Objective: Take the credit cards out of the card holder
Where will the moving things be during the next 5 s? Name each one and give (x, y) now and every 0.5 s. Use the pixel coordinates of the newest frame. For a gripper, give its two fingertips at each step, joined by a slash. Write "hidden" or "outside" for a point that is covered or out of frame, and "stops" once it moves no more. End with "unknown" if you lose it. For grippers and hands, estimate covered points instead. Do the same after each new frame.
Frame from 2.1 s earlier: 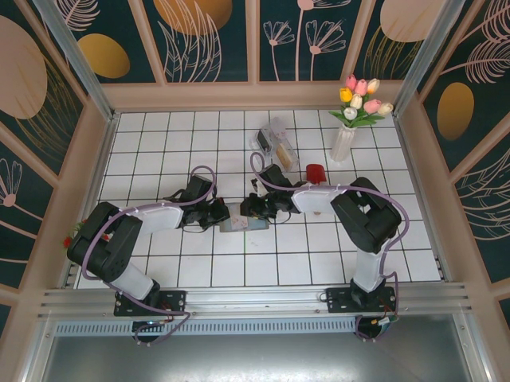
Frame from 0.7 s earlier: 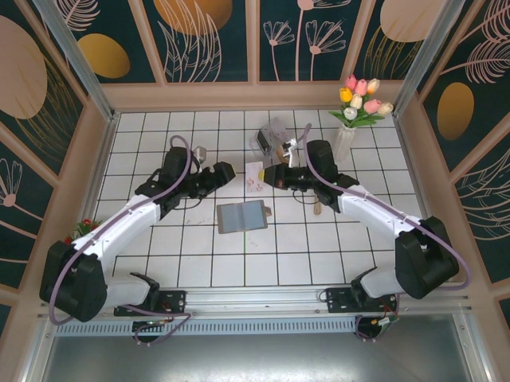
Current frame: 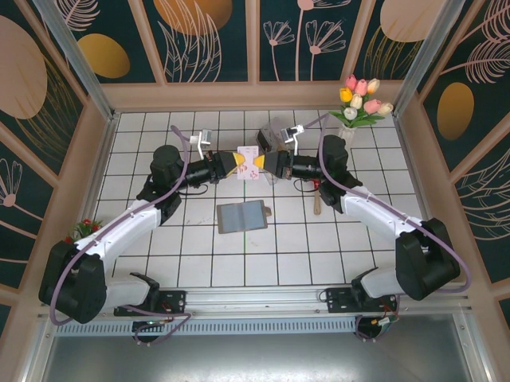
pink and white credit card: (248, 162) (243, 152) (240, 150) (240, 148) (254, 143) (276, 129) stops
robot's left gripper: (243, 160)/(243, 159) (237, 149)/(237, 149) (233, 146)/(233, 145) (233, 146)/(233, 146) (222, 161)/(233, 148) (210, 178)/(228, 164) (208, 183)/(228, 170) (208, 189)/(229, 176) (209, 192)/(230, 179) (209, 193)/(230, 180) (215, 207)/(228, 199)
robot's right gripper: (255, 162)/(255, 162) (253, 160)/(254, 164) (251, 152)/(251, 154) (248, 151)/(248, 152) (264, 143)/(264, 143) (283, 130)/(283, 130) (282, 123)/(283, 122) (281, 126)/(282, 125) (281, 127)/(282, 127) (279, 125)/(286, 124) (264, 150)/(276, 151)

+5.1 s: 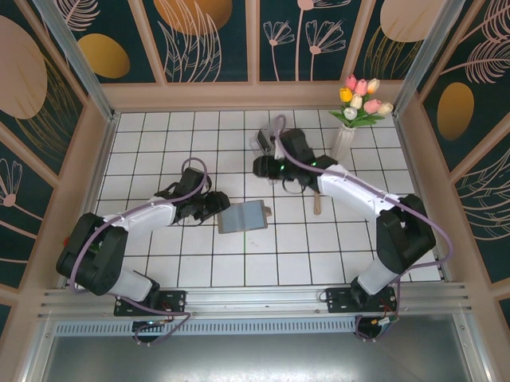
robot's left gripper: (216, 210)/(227, 205) (218, 216)/(226, 212) (223, 215)/(227, 213) (231, 213)/(232, 213) (227, 201)/(237, 197) (176, 159)/(204, 150) (131, 175)/(161, 163) (119, 196)/(148, 182) (121, 194)/(150, 183) (128, 178)/(158, 171) (135, 178)/(164, 173)
robot's right gripper: (256, 167)/(268, 168) (246, 204)/(258, 207) (246, 210)/(257, 213) (246, 210)/(256, 213) (247, 200)/(260, 204) (302, 145)/(328, 157) (361, 151)/(389, 167) (363, 180)/(390, 193) (350, 176)/(378, 183) (347, 174)/(375, 180) (348, 172)/(375, 178)

